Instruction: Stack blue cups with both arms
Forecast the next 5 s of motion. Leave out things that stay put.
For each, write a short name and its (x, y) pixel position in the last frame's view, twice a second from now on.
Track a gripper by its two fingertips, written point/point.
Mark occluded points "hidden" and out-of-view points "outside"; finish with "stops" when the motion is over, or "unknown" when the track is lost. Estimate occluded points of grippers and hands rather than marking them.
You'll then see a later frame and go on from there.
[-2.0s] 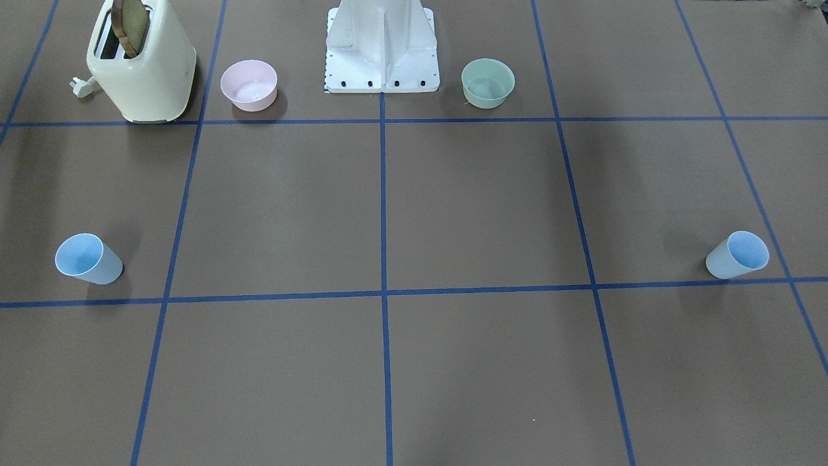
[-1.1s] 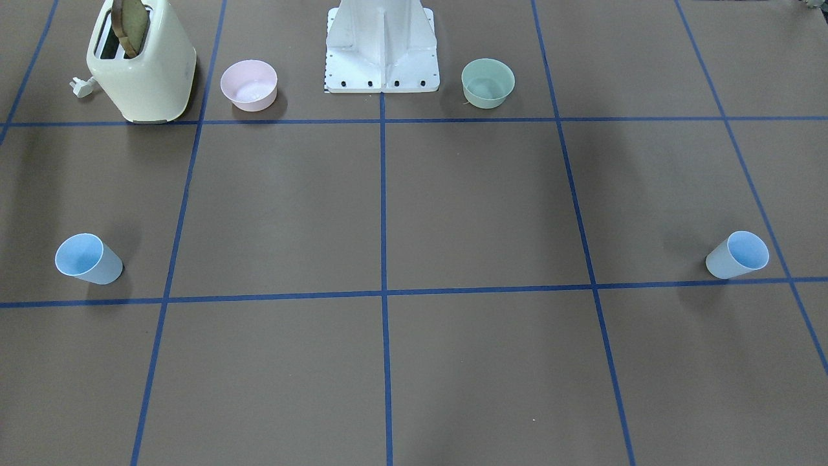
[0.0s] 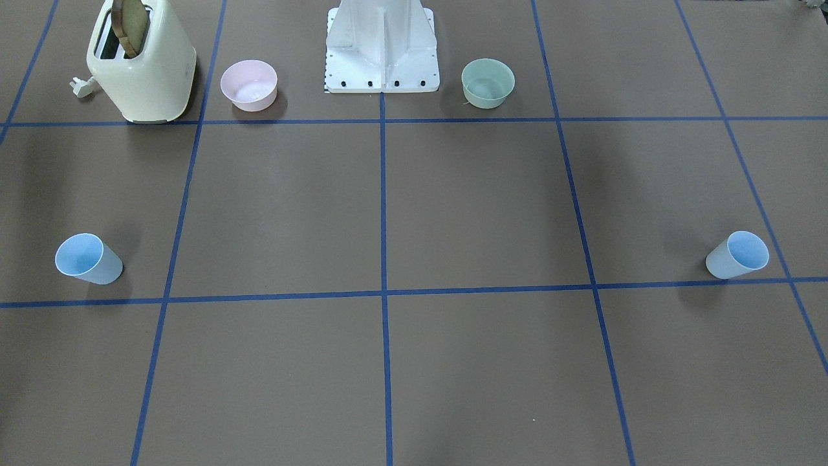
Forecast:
light blue cup: (737, 255) (737, 255) (737, 255) (737, 255) (729, 252) (720, 249) (624, 233) (469, 210) (380, 198) stops
robot's left gripper: outside outside outside/(789, 252) (800, 265)/(762, 258) (775, 265)/(761, 262) (753, 258)/(752, 257) (649, 234)/(647, 234) (441, 205)/(439, 205) (399, 197)/(398, 197) (399, 201)/(398, 201) (399, 204)/(397, 204)

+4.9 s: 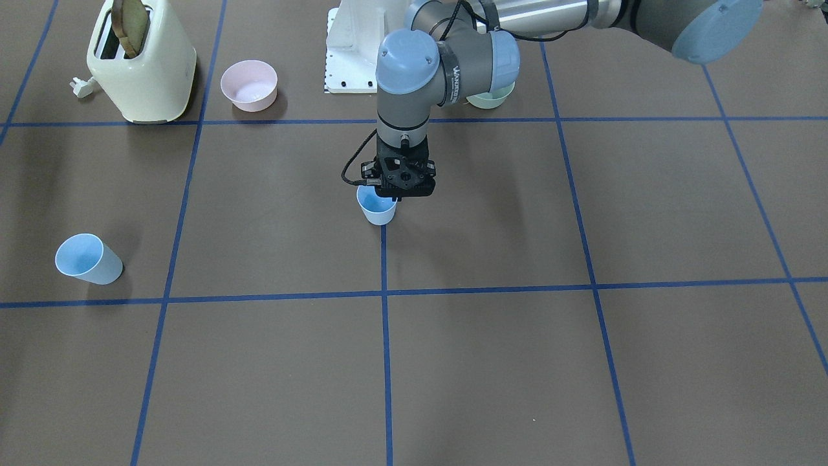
robot's left gripper: (399, 204)/(397, 204) (404, 205)/(393, 205) (474, 216)/(425, 214) (667, 243)/(605, 234) outside outside outside outside stops
robot's right gripper: outside outside outside outside outside (49, 212)/outside (74, 238)/(15, 249) (76, 256)/(24, 265) (68, 264)/(41, 269) (65, 262)/(55, 264) (76, 256)/(61, 259)

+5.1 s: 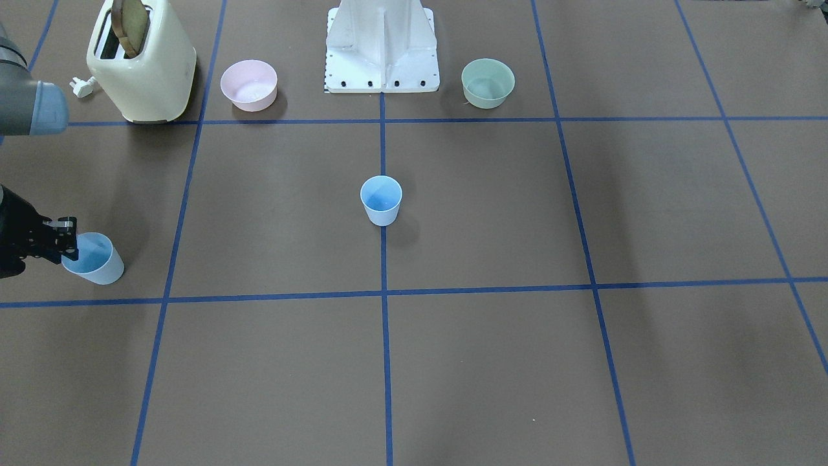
light blue cup: (93, 259) (93, 258) (92, 258) (95, 258) (174, 238) (277, 211) (336, 196) (363, 187) (385, 181) (383, 191) (382, 195)
robot's right gripper: (76, 256)/(60, 259) (73, 257)/(57, 259) (68, 258)/(60, 259) (71, 257)/(70, 257) (135, 244)/(133, 244) (309, 189)/(308, 189) (365, 171)/(364, 171) (365, 171)/(364, 171) (368, 175)/(366, 175) (373, 198)/(331, 193) (195, 265)/(133, 265)

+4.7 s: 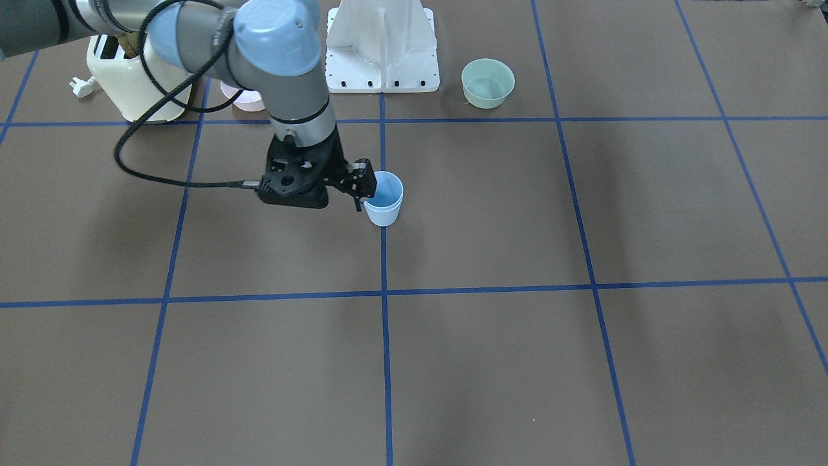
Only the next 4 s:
robot's right gripper: (326, 225)/(272, 221) (73, 277)/(5, 283) outside outside stops

